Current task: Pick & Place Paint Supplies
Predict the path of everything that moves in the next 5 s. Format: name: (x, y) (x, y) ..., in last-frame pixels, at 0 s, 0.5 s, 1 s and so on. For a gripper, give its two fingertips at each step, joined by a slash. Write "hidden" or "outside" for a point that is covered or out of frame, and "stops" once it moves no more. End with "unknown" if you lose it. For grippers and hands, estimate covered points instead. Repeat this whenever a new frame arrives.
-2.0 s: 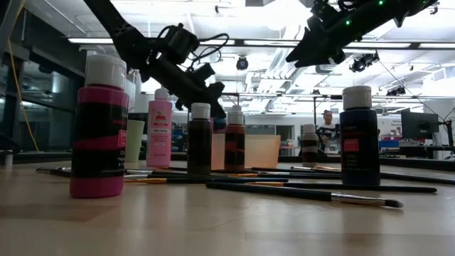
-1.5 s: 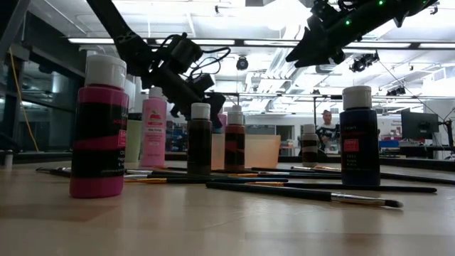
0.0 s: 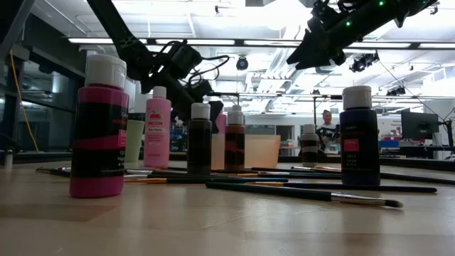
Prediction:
beige paint bottle with black label: (309, 146) (309, 146) (309, 146) (309, 146) (309, 146) (309, 146) (309, 146) (309, 146) (307, 141) (293, 115) (262, 97)
robot's left gripper: (210, 131)/(215, 132) (209, 131)/(217, 132) (210, 125)/(219, 126) (210, 104)/(222, 104) (214, 101)/(225, 100) stops
robot's right gripper: (287, 63)/(295, 68) (287, 64)/(295, 68) (288, 65)/(296, 70) (298, 78)/(309, 81) (311, 113)/(321, 116) (314, 117)/(325, 120) (303, 126)/(316, 129) (298, 131)/(310, 132) (301, 130)/(307, 131) (287, 93)/(292, 95) (258, 83)/(261, 85)

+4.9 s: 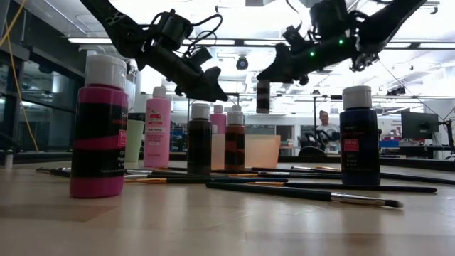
beige paint bottle with black label: (264, 92) (253, 117) (248, 133) (252, 137) (252, 143) (252, 145) stops
robot's left gripper: (214, 101)/(225, 100) (218, 101)/(228, 98) (217, 101)/(228, 99) (217, 101)/(228, 99) (217, 101)/(228, 99) (217, 101)/(228, 99) (217, 103)/(227, 100) (216, 105)/(226, 102) (217, 102)/(225, 97) (218, 105)/(215, 101) (230, 92)/(226, 85)
robot's right gripper: (258, 79)/(261, 81) (253, 105)/(256, 107) (246, 117)/(250, 118) (248, 120)/(253, 122) (248, 129)/(253, 130) (249, 128)/(254, 130) (249, 116)/(255, 118) (272, 79)/(278, 86) (316, 40)/(315, 54) (323, 47)/(319, 59) (330, 45)/(324, 58)

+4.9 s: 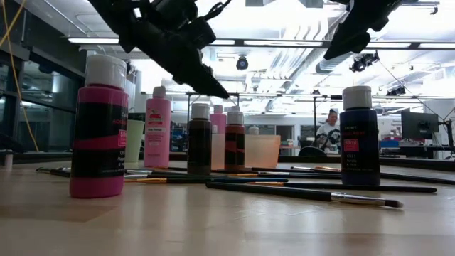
robot's left gripper: (227, 94)/(222, 88) (235, 104)/(229, 96) (233, 126)/(226, 121) (242, 118)/(236, 113) (240, 118)/(237, 115) (251, 94)/(252, 91) (237, 86)/(243, 85) (229, 117)/(236, 117) (225, 121)/(232, 121) (223, 124)/(230, 124) (221, 124)/(230, 125)

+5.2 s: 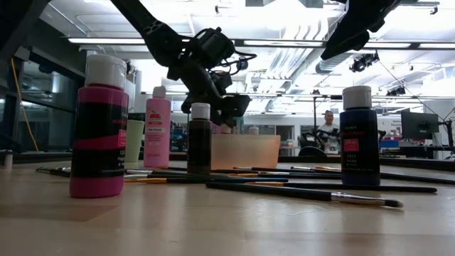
dark blue paint bottle: (359, 138) (359, 138) (359, 138) (359, 138) (359, 138) (359, 138) (359, 138) (358, 138) (363, 138) (322, 95) (267, 94)
robot's left gripper: (221, 124)/(230, 125) (222, 117)/(236, 119) (227, 79)/(241, 80) (228, 74)/(240, 75) (221, 76)/(233, 76) (218, 74)/(230, 74) (209, 64)/(219, 61) (197, 59)/(206, 52) (199, 55)/(206, 47) (195, 57)/(203, 52) (191, 58)/(200, 55)
robot's right gripper: (325, 49)/(321, 59) (326, 50)/(323, 60) (343, 62)/(338, 71) (383, 54)/(362, 71) (381, 57)/(351, 76) (369, 89)/(338, 103) (368, 96)/(340, 107) (361, 100)/(336, 111) (354, 102)/(341, 109) (303, 55)/(299, 62) (259, 73)/(262, 77)

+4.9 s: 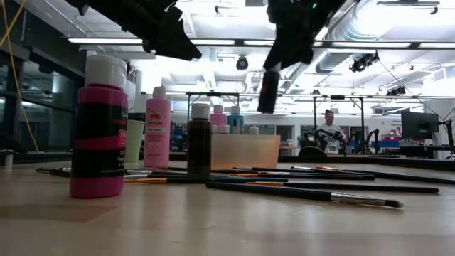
dark blue paint bottle: (269, 87) (259, 122) (255, 135) (256, 143) (257, 145) stops
robot's right gripper: (264, 70)/(266, 74) (254, 107)/(257, 108) (250, 121)/(254, 122) (252, 128)/(257, 129) (250, 126)/(254, 127) (251, 129)/(255, 129) (251, 129)/(255, 129) (252, 129)/(257, 129) (252, 129)/(257, 129) (250, 127)/(257, 127) (262, 103)/(269, 105)

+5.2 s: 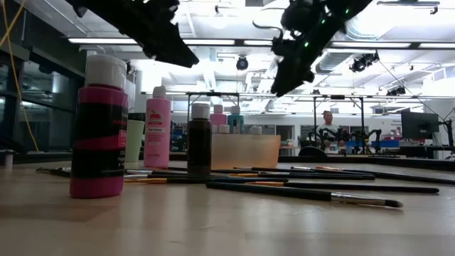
dark brown paint bottle: (200, 140) (200, 140) (200, 140) (200, 140) (200, 140) (212, 129) (232, 108) (237, 106) (240, 129) (239, 137) (239, 139)
robot's left gripper: (192, 65)/(197, 61) (207, 87)/(200, 79) (205, 102)/(191, 91) (209, 117)/(197, 108) (208, 114)/(200, 107) (212, 107)/(208, 102) (242, 71)/(243, 69) (234, 93)/(239, 92) (236, 114)/(243, 114) (235, 119)/(242, 119) (233, 124)/(241, 124)
robot's right gripper: (272, 94)/(277, 97) (297, 86)/(300, 89) (312, 87)/(314, 90) (311, 85)/(312, 88) (311, 85)/(312, 88) (311, 85)/(312, 88) (311, 85)/(312, 88) (309, 85)/(311, 88) stops

